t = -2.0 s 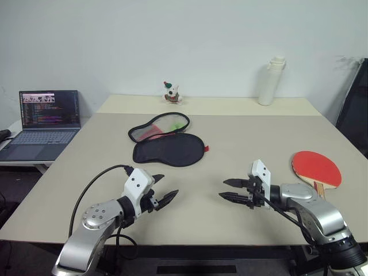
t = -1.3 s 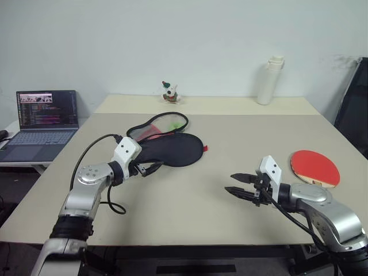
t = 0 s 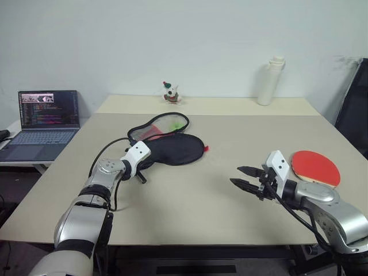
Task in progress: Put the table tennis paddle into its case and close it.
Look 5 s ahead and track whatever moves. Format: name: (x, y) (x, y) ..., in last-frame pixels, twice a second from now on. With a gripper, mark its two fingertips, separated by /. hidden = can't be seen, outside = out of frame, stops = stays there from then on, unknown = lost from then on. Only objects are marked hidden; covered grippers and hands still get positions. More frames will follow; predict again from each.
red and black paddle case: (164, 140) (185, 146) (198, 150) (199, 154) (200, 154) (199, 153) (201, 154) (212, 161) (217, 161) (218, 157) (220, 156)
green ring zipper pull: (178, 125) (181, 129) (183, 132) (183, 132) (183, 132) (183, 132) (184, 133) (190, 137) (193, 139) stops
left gripper: (151, 158)/(155, 161) (189, 162)/(192, 165) (212, 166)/(214, 168) (196, 162)/(204, 174) (161, 155)/(172, 165) (160, 156)/(170, 167) (165, 158)/(174, 170) (174, 162)/(183, 174) (178, 164)/(188, 176) (180, 163)/(189, 176) (183, 160)/(191, 174)
right gripper: (237, 168)/(229, 179) (240, 169)/(232, 180) (241, 170)/(234, 180) (235, 166)/(228, 175) (229, 164)/(217, 175) (209, 170)/(202, 178) (208, 175)/(205, 178) (230, 182)/(228, 185) (246, 179)/(244, 181) (250, 171)/(249, 174) (254, 170)/(252, 173)

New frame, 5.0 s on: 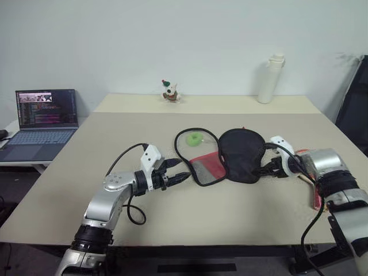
red table tennis paddle: (316, 173) (316, 173) (316, 173) (313, 171) (310, 167) (288, 154) (260, 147) (239, 141) (239, 142) (239, 144) (236, 146)
left gripper: (183, 160)/(191, 174) (192, 148)/(200, 162) (194, 148)/(202, 162) (193, 150)/(200, 164) (190, 152)/(198, 167) (187, 154)/(195, 168) (187, 156)/(195, 170) stops
right gripper: (254, 170)/(252, 173) (296, 155)/(284, 162) (308, 176)/(293, 181) (309, 177)/(298, 180) (309, 178)/(302, 180) (289, 167)/(283, 169) (263, 161)/(257, 163) (243, 156)/(237, 158) (243, 158)/(236, 160) (243, 160)/(235, 162) (242, 161)/(231, 163)

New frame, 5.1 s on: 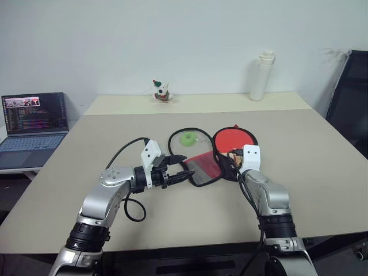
red table tennis paddle: (236, 147) (236, 147) (236, 147) (239, 147) (241, 148) (241, 148) (239, 147) (238, 147) (235, 147) (230, 147) (218, 151)
red and black paddle case: (213, 156) (213, 156) (214, 156) (223, 154) (232, 152) (239, 150) (239, 152) (238, 152) (235, 152) (230, 152) (219, 157)
green ring zipper pull: (189, 139) (189, 139) (189, 139) (192, 138) (193, 138) (193, 138) (191, 138) (191, 138) (190, 138) (185, 139) (179, 142)
left gripper: (187, 157)/(195, 171) (187, 158)/(195, 172) (182, 155)/(190, 169) (189, 148)/(196, 156) (208, 140)/(213, 144) (227, 133)/(229, 136) (216, 139)/(217, 142) (195, 145)/(196, 147) (191, 145)/(193, 147) (190, 148)/(192, 151) (183, 169)/(184, 171)
right gripper: (242, 161)/(230, 163) (242, 161)/(229, 163) (237, 146)/(223, 151) (247, 148)/(231, 155) (256, 152)/(241, 161) (267, 156)/(252, 165) (260, 156)/(250, 162) (247, 156)/(243, 159) (245, 158)/(242, 160) (240, 159)/(237, 161) (227, 165)/(225, 168)

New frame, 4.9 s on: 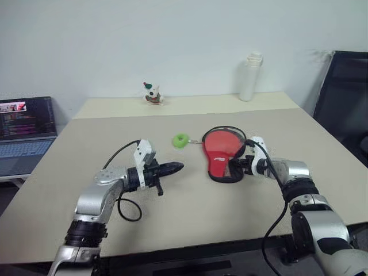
red table tennis paddle: (223, 147) (197, 168) (200, 183) (200, 185) (203, 185) (204, 185) stops
red and black paddle case: (224, 153) (199, 175) (202, 193) (202, 196) (204, 196) stops
green ring zipper pull: (181, 140) (171, 147) (174, 157) (174, 158) (176, 158) (178, 158) (180, 158) (180, 158) (180, 158) (181, 157) (184, 154)
left gripper: (182, 164)/(184, 166) (185, 188)/(186, 191) (184, 196)/(186, 198) (184, 196)/(186, 199) (181, 177)/(183, 179) (162, 146)/(177, 155) (164, 149)/(179, 157) (165, 154)/(180, 160) (169, 155)/(181, 160) (175, 158)/(178, 160) (177, 154)/(180, 156)
right gripper: (232, 161)/(229, 163) (208, 182)/(205, 185) (210, 201)/(208, 204) (210, 205)/(208, 208) (215, 204)/(209, 213) (229, 186)/(212, 194) (238, 191)/(226, 203) (229, 167)/(216, 178) (198, 159)/(183, 173) (193, 169)/(179, 184) (196, 173)/(183, 187)

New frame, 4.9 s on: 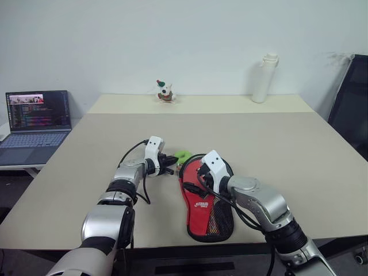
green ring zipper pull: (182, 157) (188, 145) (187, 150) (192, 147) (196, 148) (204, 141) (216, 145) (227, 146) (232, 151) (228, 155) (223, 155)
left gripper: (176, 158)/(179, 159) (181, 144)/(184, 146) (180, 149)/(182, 151) (185, 146)/(188, 147) (190, 146)/(192, 148) (200, 139)/(202, 141) (212, 142)/(214, 144) (223, 144)/(226, 145) (229, 149)/(231, 151) (216, 131)/(223, 138) (190, 139)/(197, 148)
right gripper: (196, 171)/(183, 185) (197, 181)/(184, 193) (197, 182)/(184, 195) (198, 182)/(185, 194) (198, 183)/(187, 194) (198, 187)/(186, 198) (199, 197)/(187, 207) (200, 201)/(189, 211) (201, 202)/(190, 212) (208, 194)/(194, 206) (232, 176)/(216, 184)

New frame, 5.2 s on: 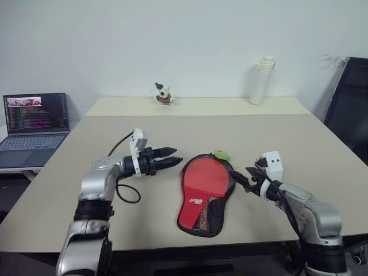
red table tennis paddle: (205, 183) (205, 183) (200, 187) (196, 189) (196, 188) (197, 188) (199, 189) (201, 189) (202, 189) (206, 188) (208, 188)
red and black paddle case: (205, 194) (204, 194) (200, 198) (196, 201) (196, 201) (197, 201) (199, 201) (200, 201) (202, 201) (205, 201) (208, 201)
green ring zipper pull: (221, 155) (221, 155) (215, 157) (210, 158) (211, 156) (213, 157) (213, 157) (214, 157) (215, 157) (217, 156) (223, 152)
left gripper: (177, 150)/(183, 159) (176, 157)/(183, 166) (177, 161)/(183, 171) (177, 165)/(184, 174) (180, 164)/(187, 174) (190, 167)/(196, 178) (196, 171)/(202, 182) (198, 173)/(204, 185) (201, 173)/(206, 186) (204, 172)/(209, 185) (206, 171)/(212, 184)
right gripper: (246, 168)/(229, 171) (233, 168)/(224, 170) (224, 171)/(220, 173) (218, 172)/(214, 174) (220, 173)/(210, 179) (230, 164)/(215, 173) (230, 158)/(216, 166) (222, 156)/(209, 165) (216, 154)/(205, 163) (215, 154)/(209, 158) (219, 150)/(216, 152)

